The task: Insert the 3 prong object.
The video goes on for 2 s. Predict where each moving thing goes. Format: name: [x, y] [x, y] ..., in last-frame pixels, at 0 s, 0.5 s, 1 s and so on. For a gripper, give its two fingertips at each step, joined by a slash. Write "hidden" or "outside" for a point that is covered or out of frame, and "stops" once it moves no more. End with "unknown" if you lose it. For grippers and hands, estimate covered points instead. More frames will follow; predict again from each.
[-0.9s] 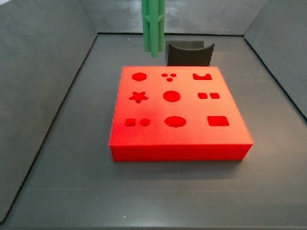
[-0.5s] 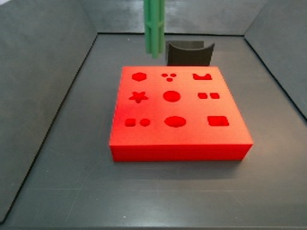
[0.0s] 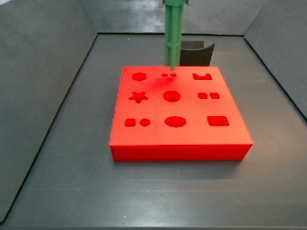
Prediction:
green three-prong peg: [174, 25] [179, 35] [175, 37] [171, 41] [170, 50]
gripper: [161, 7]/[189, 6] [167, 19]/[194, 18] [164, 21]/[191, 20] [159, 24]/[187, 24] [158, 34]/[185, 34]

